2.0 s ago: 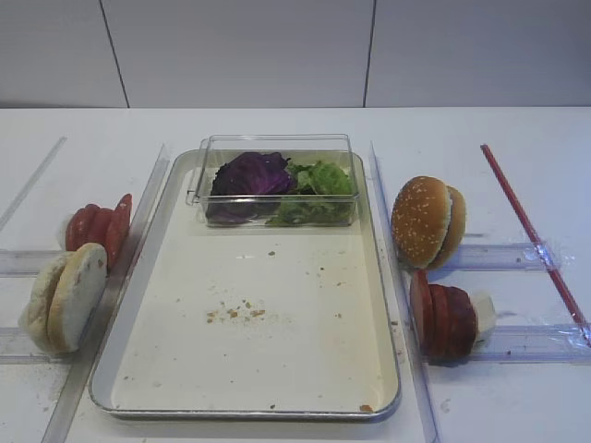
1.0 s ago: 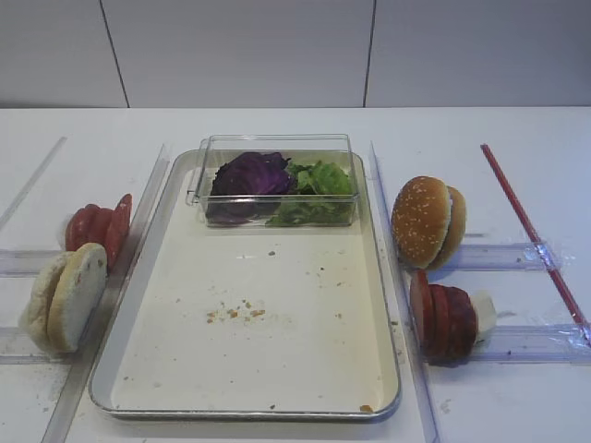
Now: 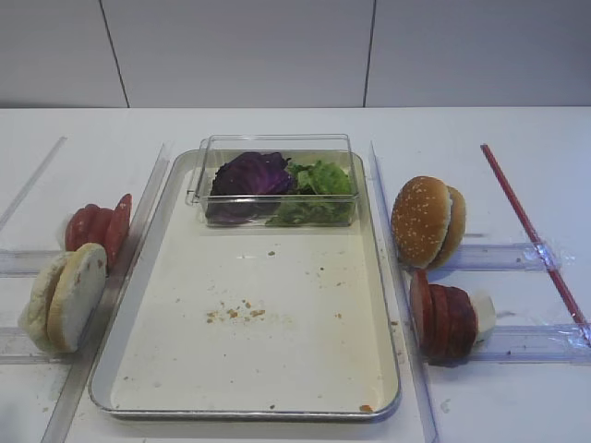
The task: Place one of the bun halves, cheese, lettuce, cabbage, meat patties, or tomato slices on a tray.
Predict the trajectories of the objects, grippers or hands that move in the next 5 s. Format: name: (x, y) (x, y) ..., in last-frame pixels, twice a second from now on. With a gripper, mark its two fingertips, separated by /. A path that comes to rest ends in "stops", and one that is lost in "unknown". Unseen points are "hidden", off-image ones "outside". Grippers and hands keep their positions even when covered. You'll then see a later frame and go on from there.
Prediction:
robot's left gripper: outside outside outside outside/(14, 205) (17, 240)/(76, 244) (43, 257)/(100, 259) (70, 263)/(125, 263) (83, 276)/(136, 275) (69, 278)/(114, 279) (74, 277)/(92, 278) (79, 277)/(85, 277)

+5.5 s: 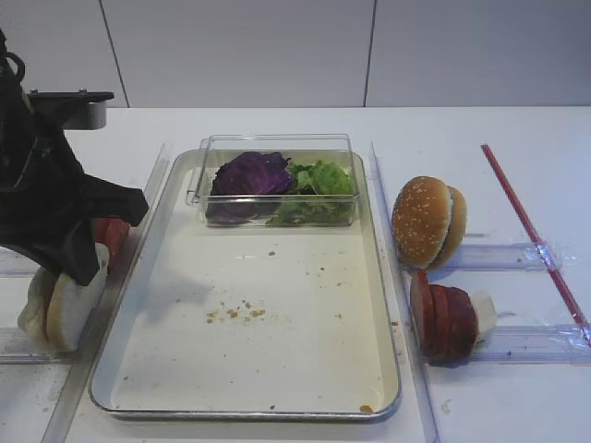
plain bottom bun half: (78, 297) (78, 297) (78, 288) (84, 254) (120, 240) (176, 235) (217, 238) (251, 244) (268, 265) (264, 272) (265, 295)
robot's left gripper: (79, 278)/(84, 278) (78, 280)/(82, 280) (77, 279)/(80, 280) (76, 236)/(79, 236) (108, 216)/(112, 216) (166, 213)/(169, 212) (208, 211)/(210, 209) (244, 222)/(246, 221) (253, 246)/(255, 245) (251, 251)/(252, 249) (252, 278)/(253, 276)

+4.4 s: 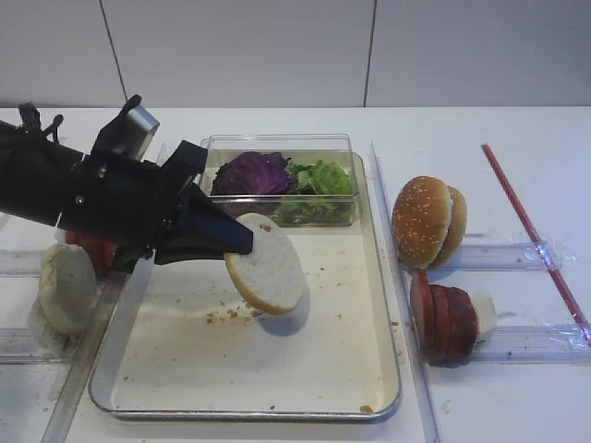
plain bottom bun half: (264, 264) (265, 293) (265, 296) (267, 294) (256, 311) (252, 315) stops
robot's left gripper: (250, 247)/(251, 246) (252, 276)/(253, 275) (250, 279)/(252, 277) (238, 292)/(260, 271) (236, 294)/(261, 269) (230, 290)/(256, 269) (203, 268)/(233, 255) (171, 198)/(205, 189) (73, 179)/(113, 181) outside/(5, 200) outside

